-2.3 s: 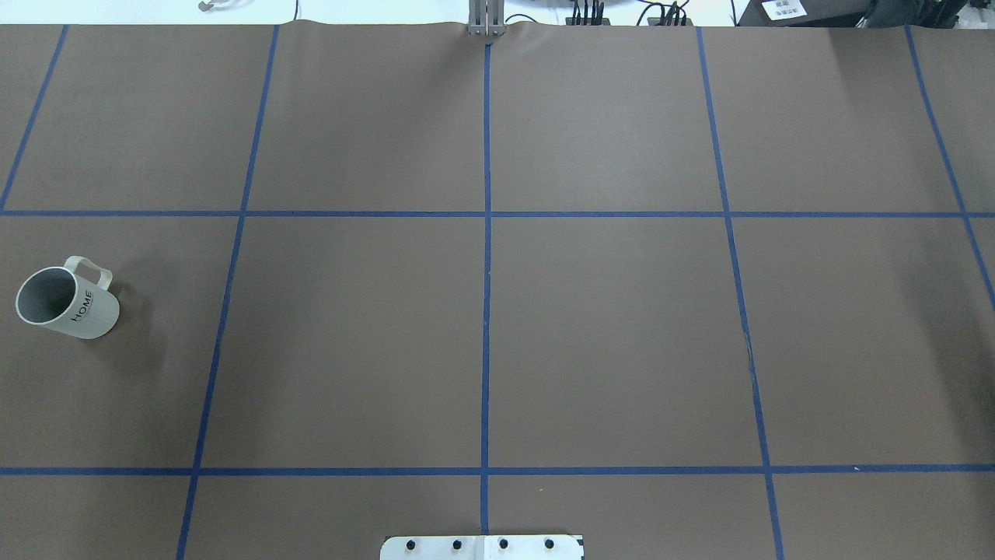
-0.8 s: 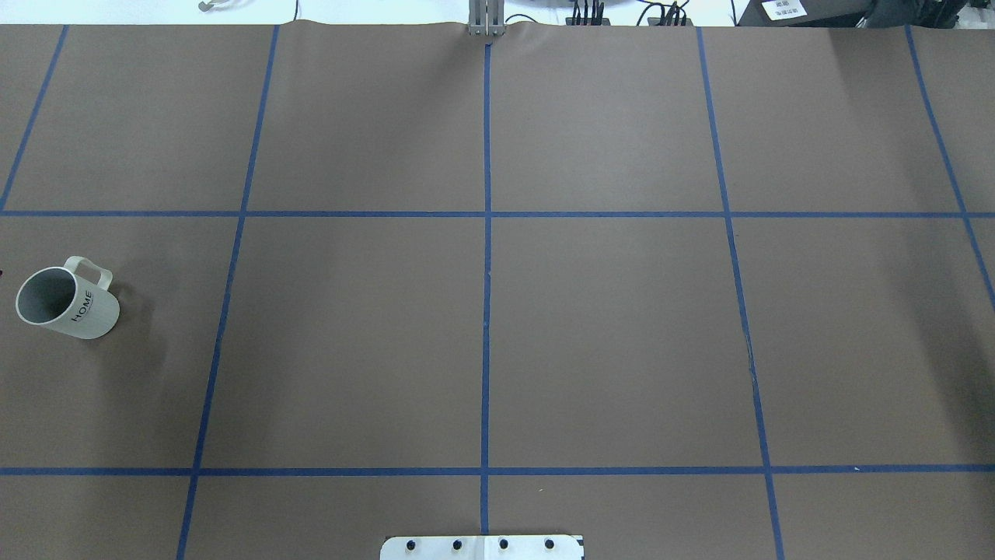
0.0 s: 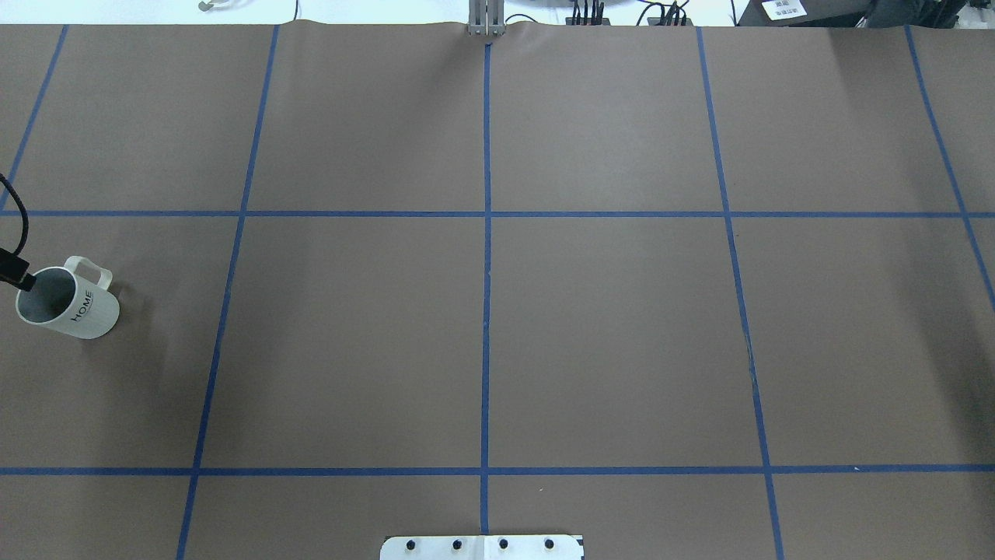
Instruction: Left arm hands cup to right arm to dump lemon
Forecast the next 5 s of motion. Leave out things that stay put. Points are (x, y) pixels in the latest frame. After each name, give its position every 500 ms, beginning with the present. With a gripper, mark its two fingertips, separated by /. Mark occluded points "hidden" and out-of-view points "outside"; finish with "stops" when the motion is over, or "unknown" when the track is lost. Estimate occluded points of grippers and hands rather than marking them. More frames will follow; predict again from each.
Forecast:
white mug: (70, 302) (70, 302) (73, 303) (92, 303) (153, 278) (213, 252) (308, 238) (420, 230) (478, 214) (502, 203) (508, 209)
yellow-green lemon: hidden hidden hidden hidden hidden hidden hidden (456, 235) (476, 222) (501, 210) (507, 216)
robot's left gripper: outside/(32, 287) outside/(52, 294) (22, 293)/(54, 300) (47, 305)/(49, 305) (53, 284)/(56, 283) (142, 250)/(145, 249) (282, 265)/(285, 264) (396, 247)/(399, 246) (457, 217)/(460, 216) (476, 207)/(478, 206) (484, 216)/(486, 215)
robot's right gripper: outside outside outside outside outside (964, 244)/outside (819, 235)/(859, 216) (697, 229)/(739, 207) (583, 269)/(632, 242) (523, 304)/(580, 273) (489, 296)/(551, 266)

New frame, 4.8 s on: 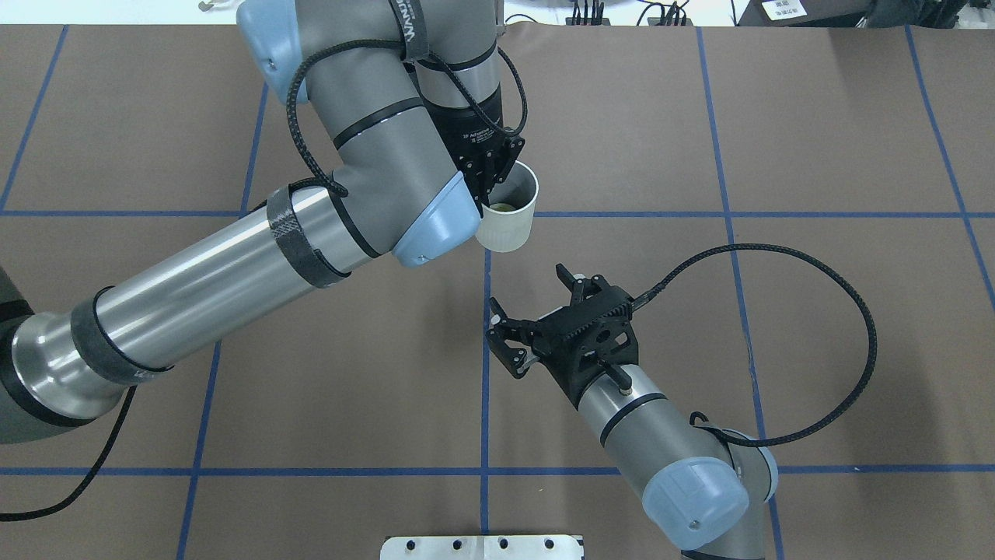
white mug: (505, 207) (512, 212) (515, 216) (521, 221) (527, 227) (531, 231) (532, 232) (538, 229) (564, 217) (707, 168) (901, 175)
yellow-green lemon: (504, 215) (510, 218) (513, 222) (518, 227) (526, 235) (528, 239) (530, 240) (536, 238) (563, 230) hidden hidden
robot's left gripper: (480, 213)/(482, 211) (487, 219)/(489, 217) (487, 222)/(490, 220) (492, 229)/(495, 228) (498, 238)/(501, 236) (501, 242)/(504, 241) (503, 243)/(506, 241) (495, 247)/(516, 235) (460, 237)/(529, 196) (446, 226)/(518, 183) (442, 225)/(514, 182)
robot's right gripper: (496, 303)/(557, 272) (484, 280)/(548, 254) (489, 267)/(554, 244) (492, 255)/(557, 234) (490, 252)/(555, 232) (492, 248)/(557, 228) (494, 246)/(553, 227) (496, 245)/(554, 227) (518, 237)/(575, 220) (664, 193)/(721, 176) (855, 190)/(909, 178)

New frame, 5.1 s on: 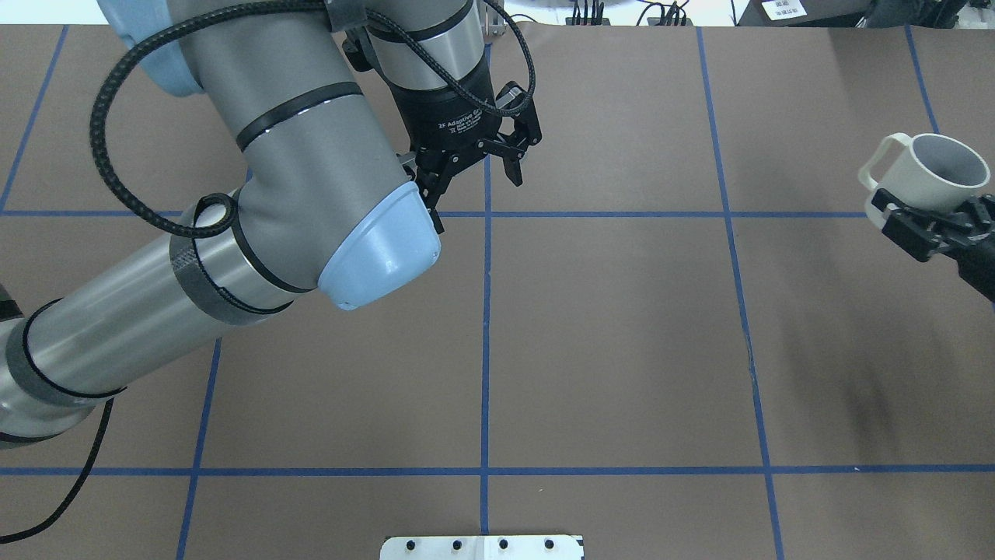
robot's left gripper: (442, 225)/(513, 182) (439, 225)/(510, 183) (439, 226)/(510, 183) (440, 225)/(511, 181) (442, 224)/(513, 180) (442, 223)/(513, 179) (437, 213)/(508, 169) (433, 194)/(504, 149) (433, 182)/(506, 137) (437, 179)/(512, 133) (435, 187)/(509, 142)
robot's right gripper: (878, 193)/(928, 184) outside outside outside outside outside outside outside outside outside outside

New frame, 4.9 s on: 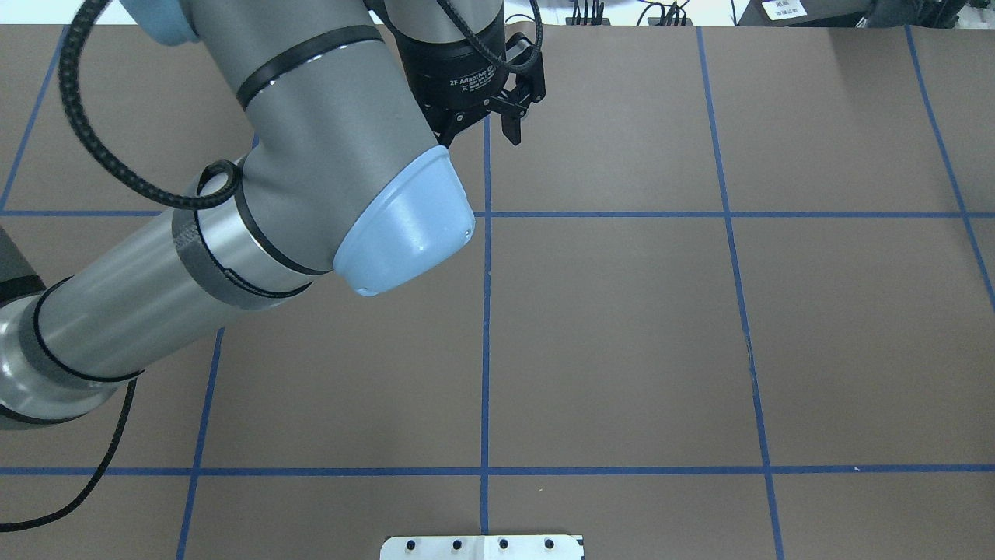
white mug: hidden hidden (940, 121) (774, 94) (679, 113) (629, 161) (578, 209) (552, 236) stops
robot's left gripper: (436, 186)/(509, 141) (435, 192)/(508, 147) (445, 210)/(518, 167) (460, 217)/(529, 174) (472, 189)/(535, 145) (462, 172)/(525, 126) (465, 197)/(525, 158) (476, 235)/(537, 202) (489, 261)/(546, 233) (496, 266)/(543, 243) (506, 268)/(538, 253)
robot's right gripper: outside outside (968, 69)/(945, 120) (756, 49)/(778, 84) (587, 141)/(636, 156) (533, 220)/(589, 226) (518, 233)/(578, 235) (517, 243)/(577, 242) stops

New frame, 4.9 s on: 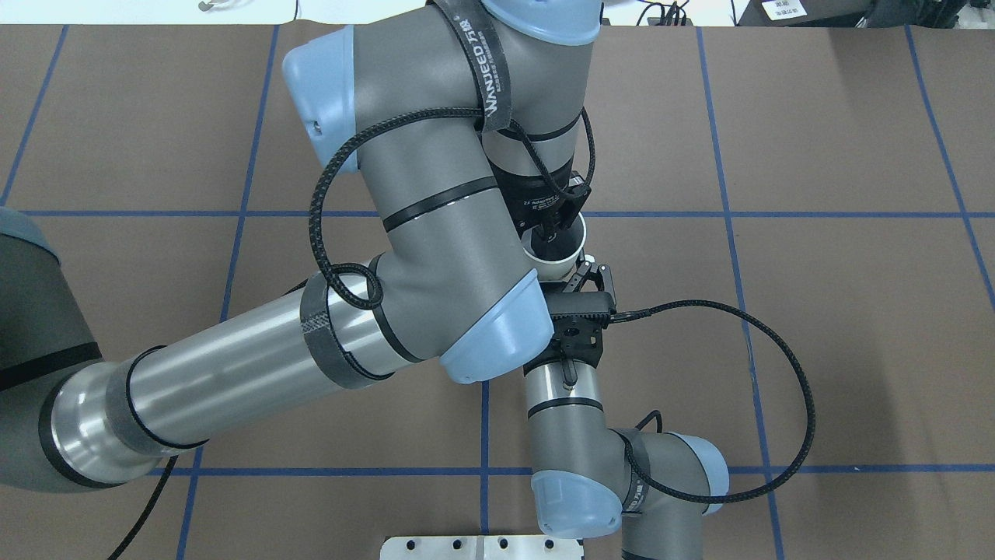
white mug: (550, 241) (549, 245) (553, 250) (526, 253) (463, 255) (401, 257) (257, 271) (142, 275) (67, 275) (71, 289) (75, 303)
robot's left gripper: (506, 267)/(538, 252) (509, 268)/(537, 255) (522, 264)/(526, 262) (525, 263)/(528, 262) (521, 236)/(525, 234) (379, 263)/(382, 261) (219, 279)/(223, 278) (84, 279)/(87, 280) (26, 271)/(29, 272) (34, 285)/(36, 285) (17, 284)/(50, 288)
robot's right gripper: (513, 245)/(574, 244) (511, 250)/(572, 248) (511, 252)/(573, 250) (509, 274)/(577, 269) (526, 294)/(590, 286) (596, 262)/(657, 248) (734, 211)/(792, 192) (946, 197)/outside outside outside outside

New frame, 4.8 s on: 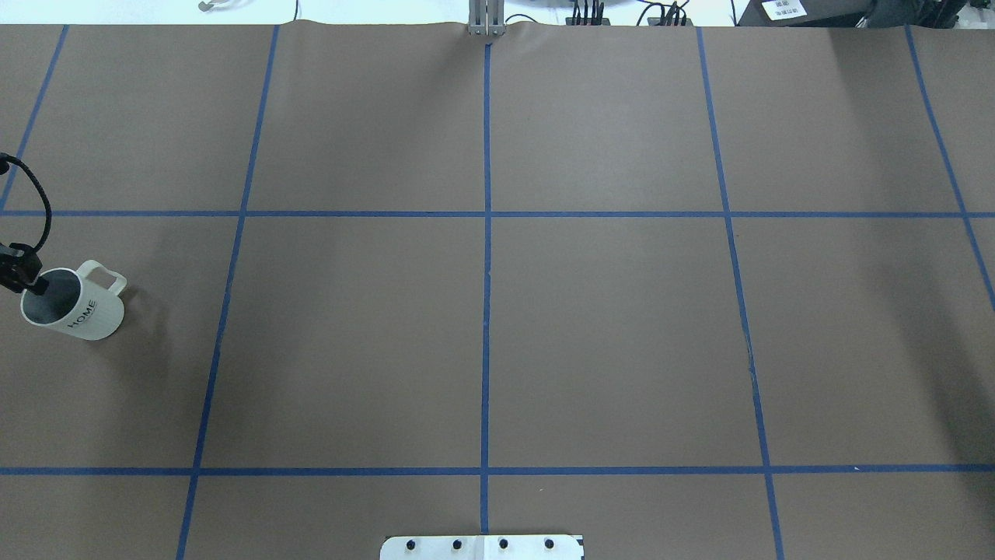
robot's left gripper: (30, 289)/(42, 290) outside/(46, 270) outside outside outside outside outside outside stops

